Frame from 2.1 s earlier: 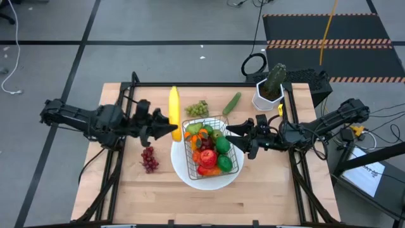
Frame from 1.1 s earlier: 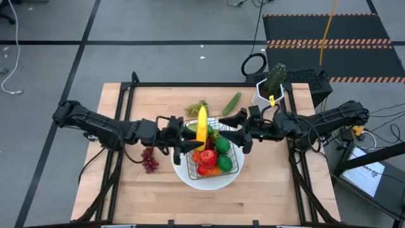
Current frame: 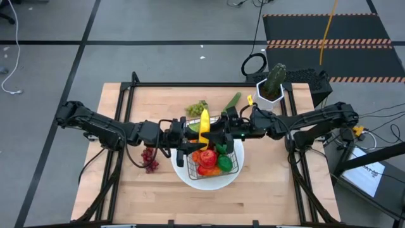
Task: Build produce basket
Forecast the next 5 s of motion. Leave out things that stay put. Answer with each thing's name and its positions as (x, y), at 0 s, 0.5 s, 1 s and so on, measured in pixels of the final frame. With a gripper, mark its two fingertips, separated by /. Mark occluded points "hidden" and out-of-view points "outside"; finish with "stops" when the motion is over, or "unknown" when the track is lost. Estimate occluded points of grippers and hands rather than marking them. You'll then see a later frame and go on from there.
yellow banana: (204, 129) (211, 129) (218, 141) (215, 151) (213, 155) (211, 162) (213, 170) stops
robot's left gripper: (207, 138)/(207, 145) (203, 136)/(204, 148) (193, 136)/(195, 145) (193, 137)/(195, 144) (193, 138)/(194, 145) (194, 136)/(195, 143) (194, 124)/(197, 130) (191, 114)/(195, 118) (190, 111)/(194, 114) (191, 109)/(195, 112) (193, 110)/(196, 115)
robot's right gripper: (201, 134)/(201, 129) (208, 132)/(207, 128) (215, 144)/(217, 141) (210, 152)/(213, 149) (209, 152)/(212, 150) (211, 141)/(217, 137) (221, 112)/(225, 107) (230, 103)/(228, 93) (231, 108)/(230, 99) (233, 118)/(230, 110) (232, 115)/(228, 107)

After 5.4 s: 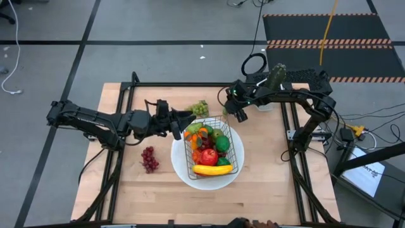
green cucumber: (232, 104) (232, 103) (231, 102) (231, 103) (235, 109) (236, 112) (235, 111) (233, 111) (229, 115) (222, 127) (216, 146)
robot's left gripper: (193, 112)/(196, 117) (193, 112)/(196, 117) (193, 113)/(196, 118) (193, 113)/(197, 119) (194, 119)/(197, 125) (194, 128)/(196, 134) (194, 128)/(196, 134) (194, 129)/(196, 134) (194, 128)/(196, 135) (194, 128)/(196, 135) (193, 132)/(195, 139)
robot's right gripper: (229, 112)/(225, 104) (228, 112)/(226, 105) (227, 109)/(226, 104) (223, 104)/(223, 99) (229, 105)/(230, 100) (230, 105)/(230, 103) (230, 105)/(229, 103) (231, 104)/(231, 99) (231, 104)/(230, 100) (214, 114)/(215, 113) (204, 135)/(206, 135)

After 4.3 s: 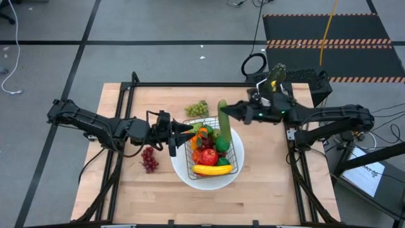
green cucumber: (224, 120) (218, 140) (216, 150) stops
bunch of red grapes: (149, 160) (149, 160) (149, 160) (149, 160) (149, 160) (149, 160) (149, 160) (149, 159) (149, 158) (149, 155) (148, 151)
robot's left gripper: (194, 128)/(196, 135) (194, 129)/(196, 136) (193, 135)/(194, 142) (188, 140)/(191, 146) (165, 156)/(171, 159) (159, 171)/(167, 171) (161, 172)/(169, 171) (157, 171)/(165, 170) (150, 169)/(158, 168) (149, 167)/(157, 166) (147, 161)/(155, 159)
robot's right gripper: (222, 108)/(221, 107) (206, 130)/(208, 129) (202, 141)/(205, 140) (202, 139)/(206, 138) (209, 125)/(213, 121) (216, 114)/(218, 110) (219, 113)/(220, 108) (222, 117)/(221, 113) (224, 120)/(223, 116) stops

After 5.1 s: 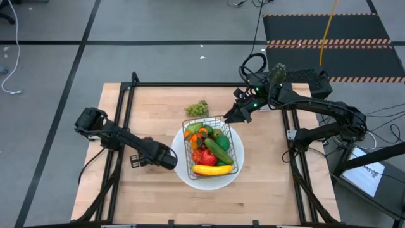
robot's left gripper: (145, 160)/(153, 158) (148, 159)/(152, 157) (150, 156)/(150, 156) (155, 154)/(156, 154) (151, 154)/(152, 153) (147, 153)/(151, 151) (141, 150)/(145, 150) (140, 147)/(146, 148) (155, 154)/(160, 155) (154, 155)/(159, 157) (147, 160)/(151, 163)
robot's right gripper: (224, 121)/(224, 117) (225, 122)/(224, 118) (225, 123)/(225, 119) (225, 123)/(225, 119) (225, 123)/(224, 118) (225, 128)/(224, 123) (223, 126)/(223, 121) (224, 126)/(224, 121) (225, 128)/(225, 123) (226, 129)/(226, 124) (228, 131)/(228, 126)

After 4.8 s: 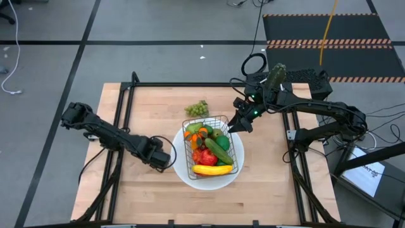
bunch of red grapes: (156, 149) (155, 149) (155, 149) (156, 150) (167, 155) (161, 145) (180, 122) (157, 90) (134, 58) (145, 61) (152, 62)
robot's left gripper: (150, 159)/(154, 162) (147, 159)/(151, 162) (145, 154)/(151, 160) (150, 158)/(151, 159) (168, 156)/(168, 156) (163, 144)/(163, 144) (166, 115)/(166, 115) (157, 66)/(157, 66) (137, 36)/(137, 36) stops
robot's right gripper: (228, 131)/(228, 126) (228, 131)/(228, 126) (228, 131)/(228, 126) (225, 128)/(226, 124) (215, 127)/(217, 123) (213, 130)/(216, 124) (213, 132)/(217, 126) (216, 128)/(217, 121) (225, 126)/(224, 116) (231, 127)/(229, 116) (231, 127)/(229, 116)

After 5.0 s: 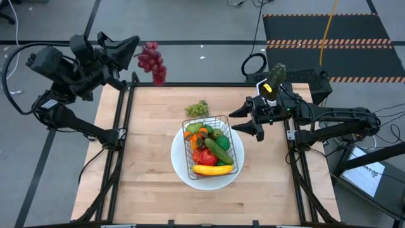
bunch of red grapes: (152, 62) (148, 74) (146, 92) (147, 111) (148, 111) (153, 107) (166, 101) (197, 127) (217, 124) (223, 121) (221, 125)
robot's left gripper: (138, 37)/(138, 37) (140, 47)/(140, 47) (137, 68)/(137, 69) (131, 90)/(131, 90) (132, 96)/(132, 96) (140, 89)/(140, 89) (157, 85)/(157, 85) (199, 112)/(199, 113) (222, 117)/(223, 117) stops
robot's right gripper: (231, 127)/(229, 116) (231, 127)/(229, 116) (232, 125)/(229, 115) (231, 119)/(230, 111) (231, 125)/(231, 116) (228, 137)/(228, 128) (228, 138)/(228, 129) (235, 134)/(236, 124) (248, 126)/(249, 116) stops

